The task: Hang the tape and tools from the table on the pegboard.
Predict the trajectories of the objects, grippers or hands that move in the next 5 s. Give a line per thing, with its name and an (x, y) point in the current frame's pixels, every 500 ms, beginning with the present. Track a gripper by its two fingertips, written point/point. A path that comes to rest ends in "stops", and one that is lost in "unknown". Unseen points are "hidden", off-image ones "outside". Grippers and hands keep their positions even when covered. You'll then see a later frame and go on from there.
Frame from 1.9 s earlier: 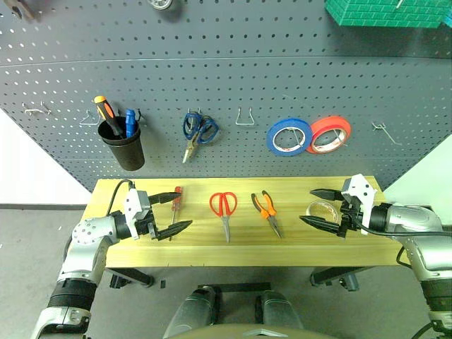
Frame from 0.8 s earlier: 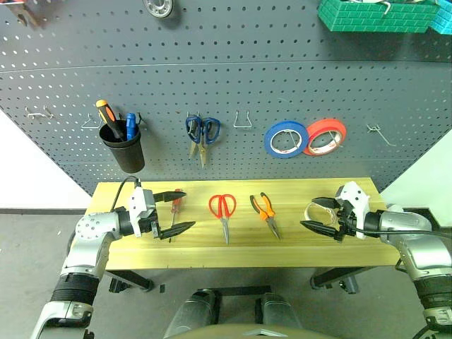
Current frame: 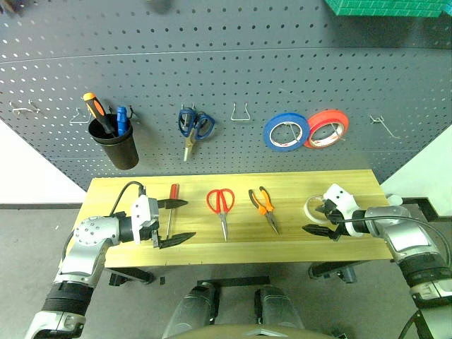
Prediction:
white tape roll: (319, 209) (323, 202) (323, 200) (323, 199) (344, 181) (369, 159) (395, 136) (381, 131) (360, 128) (348, 128) (348, 130)
orange and black pliers: (264, 208) (266, 201) (266, 198) (266, 198) (264, 201) (262, 204) (261, 208) (255, 208) stops
red scissors: (222, 210) (221, 202) (221, 199) (220, 199) (220, 202) (219, 206) (219, 210) (214, 212) stops
red-handled screwdriver: (172, 207) (169, 199) (168, 196) (168, 196) (168, 200) (169, 205) (169, 210) (165, 213) stops
left gripper: (189, 203)/(196, 233) (194, 201)/(201, 230) (201, 202)/(207, 232) (205, 197)/(212, 226) (210, 187)/(217, 217) (214, 176)/(222, 206) (219, 165)/(227, 196) (224, 154)/(233, 185) (222, 145)/(233, 177) (220, 141)/(231, 172) (216, 152)/(227, 182)
right gripper: (315, 209)/(302, 227) (314, 204)/(299, 220) (315, 201)/(306, 213) (316, 202)/(311, 210) (333, 186)/(329, 192) (354, 165)/(350, 170) (375, 143)/(371, 148) (364, 137)/(359, 140) (345, 134)/(341, 137) (343, 130)/(328, 136) (333, 157)/(315, 172)

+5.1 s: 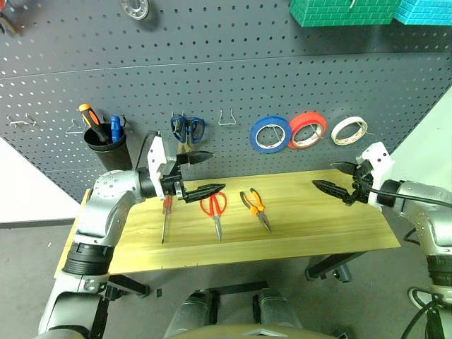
white tape roll: (349, 131) (360, 129) (371, 125) (381, 114) (381, 112) (381, 112) (376, 115) (369, 120) (362, 125) (353, 126) (345, 127)
orange and black pliers: (256, 208) (259, 206) (261, 203) (261, 195) (261, 194) (263, 193) (254, 169) (245, 140) (240, 97) (230, 78) (220, 59)
red scissors: (215, 212) (217, 209) (218, 205) (217, 197) (216, 196) (216, 196) (216, 198) (217, 201) (216, 204) (213, 205) (210, 206)
red-handled screwdriver: (166, 213) (167, 209) (168, 204) (165, 196) (163, 195) (163, 195) (164, 197) (165, 200) (167, 204) (164, 204) (162, 205)
left gripper: (215, 155)/(226, 185) (199, 173)/(210, 201) (186, 187)/(198, 213) (186, 189)/(198, 214) (188, 188)/(198, 213) (187, 189)/(198, 214) (188, 178)/(200, 205) (186, 165)/(200, 193) (180, 151)/(197, 179) (164, 136)/(182, 163) (147, 121)/(167, 146)
right gripper: (330, 165)/(312, 182) (305, 176)/(286, 190) (278, 184)/(260, 194) (266, 186)/(252, 199) (261, 182)/(249, 195) (263, 189)/(256, 196) (256, 169)/(246, 176) (248, 143)/(235, 151) (245, 103)/(228, 112) (236, 83)/(219, 91) (226, 64)/(210, 69)

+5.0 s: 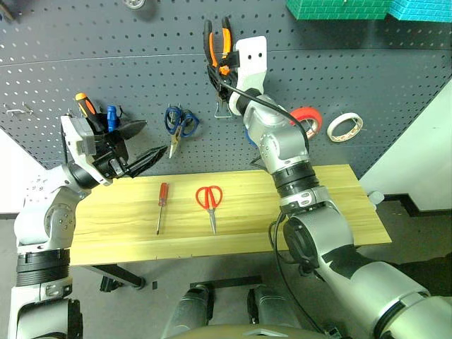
white tape roll: (345, 127) (341, 126) (339, 126) (341, 127) (342, 127) (344, 128) (347, 128) (350, 127) (355, 126) (360, 125) (363, 124)
orange and black pliers: (220, 59) (215, 76) (213, 75) (213, 68) (216, 81) (223, 101) (225, 102) (226, 101) (229, 98) (233, 95) (235, 93)
left gripper: (147, 121)/(167, 146) (144, 117)/(167, 142) (141, 123)/(164, 146) (140, 124)/(162, 147) (140, 124)/(162, 147) (139, 130)/(161, 152) (136, 153)/(157, 173) (134, 177)/(156, 191) (137, 200)/(162, 208) (167, 205)/(193, 209) (192, 210)/(216, 213)
right gripper: (226, 64)/(210, 69) (222, 81)/(208, 86) (220, 78)/(206, 84) (218, 73)/(204, 78) (221, 81)/(204, 86) (234, 83)/(210, 93) (250, 117)/(233, 133) (251, 157)/(235, 175) (245, 176)/(228, 194) (257, 186)/(253, 214) (276, 183)/(277, 212)

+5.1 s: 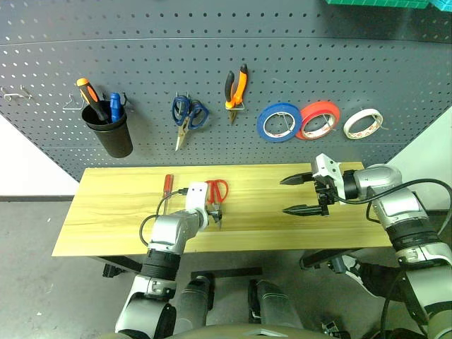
white tape roll: (363, 124) (363, 123) (361, 122) (354, 120) (350, 119) (350, 119) (350, 119) (353, 120) stops
orange and black pliers: (235, 93) (236, 92) (234, 92) (228, 92) (224, 92) (224, 93) (224, 93) (227, 93) (229, 94) stops
red scissors: (215, 200) (216, 199) (215, 199) (211, 200) (205, 199) (200, 187) (204, 175) (222, 172) (218, 168) (204, 157) (188, 149)
left gripper: (196, 212)/(220, 214) (205, 210)/(227, 212) (207, 206)/(226, 208) (205, 208)/(218, 209) (201, 209)/(208, 210) (197, 199)/(202, 199) (198, 187)/(203, 188) (212, 182)/(217, 184) (208, 178)/(214, 181) (195, 170)/(201, 172) (182, 162)/(187, 164)
right gripper: (280, 182)/(282, 210) (284, 180)/(286, 207) (285, 176)/(286, 204) (286, 170)/(285, 198) (286, 165)/(284, 193) (283, 159)/(282, 187) (279, 153)/(279, 184) (275, 147)/(275, 178) (277, 145)/(276, 175) (281, 142)/(280, 172) (285, 138)/(284, 168)

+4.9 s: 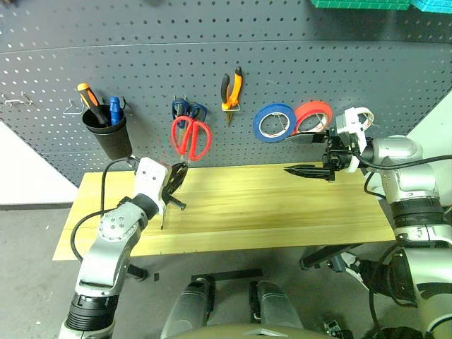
white tape roll: (355, 121) (355, 125) (355, 129) (355, 129) (356, 129) (362, 130) (377, 133) (380, 128) (377, 121) (376, 118) (373, 117)
orange and black pliers: (231, 95) (233, 98) (234, 100) (235, 101) (236, 101) (241, 101) (253, 98) (254, 91) (248, 85) (246, 82) (243, 81)
red scissors: (188, 150) (189, 141) (189, 134) (190, 131) (189, 130) (193, 129) (204, 125) (206, 119) (195, 116) (195, 114) (190, 115)
red-handled screwdriver: (165, 200) (167, 201) (169, 201) (169, 201) (170, 201) (173, 200) (178, 196) (179, 191) (190, 183) (198, 178) (195, 178)
left gripper: (181, 164)/(186, 166) (185, 155)/(190, 157) (188, 148)/(193, 148) (185, 146)/(198, 147) (162, 161)/(189, 163) (134, 188)/(163, 190) (144, 196)/(169, 198) (155, 185)/(177, 187) (163, 179)/(185, 181) (179, 174)/(201, 174) (181, 178)/(203, 175)
right gripper: (285, 138)/(283, 169) (286, 135)/(285, 166) (287, 133)/(286, 163) (288, 137)/(286, 167) (285, 144)/(283, 173) (273, 155)/(271, 183) (253, 166)/(253, 193) (251, 172)/(250, 198) (258, 177)/(255, 203) (262, 182)/(260, 207) (263, 182)/(261, 208)

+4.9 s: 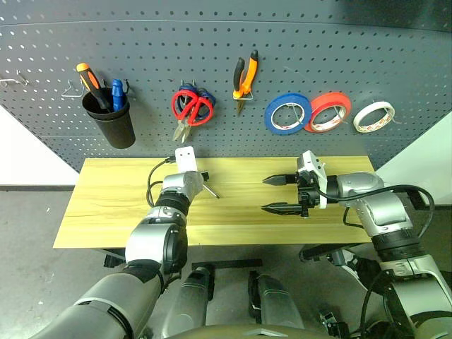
white tape roll: (374, 117) (372, 116) (369, 115) (365, 114) (358, 111) (350, 109) (355, 105) (367, 91) (362, 88) (366, 91) (364, 101)
orange and black pliers: (244, 81) (242, 81) (240, 81) (236, 81) (229, 82) (222, 81) (225, 75) (225, 59) (219, 58) (223, 59) (228, 71)
red scissors: (189, 114) (192, 115) (189, 115) (182, 115) (180, 116) (174, 117) (177, 111) (172, 100) (163, 100) (166, 101) (175, 108)
red-handled screwdriver: (196, 178) (190, 177) (189, 177) (187, 178) (185, 178) (182, 179) (177, 177) (174, 169) (170, 172) (172, 174) (157, 190)
left gripper: (183, 178)/(206, 175) (174, 179)/(194, 173) (176, 179)/(189, 173) (177, 180)/(188, 174) (174, 181)/(188, 173) (172, 182)/(189, 173) (167, 181)/(183, 174) (164, 173)/(177, 165) (167, 172)/(172, 169) (167, 171)/(172, 169) (155, 185)/(161, 184)
right gripper: (262, 182)/(261, 208) (265, 182)/(264, 209) (269, 184)/(267, 212) (276, 186)/(272, 213) (283, 189)/(279, 216) (290, 191)/(285, 218) (278, 179)/(273, 206) (273, 167)/(266, 191) (281, 173)/(273, 197) (278, 161)/(271, 186) (275, 154)/(270, 179)

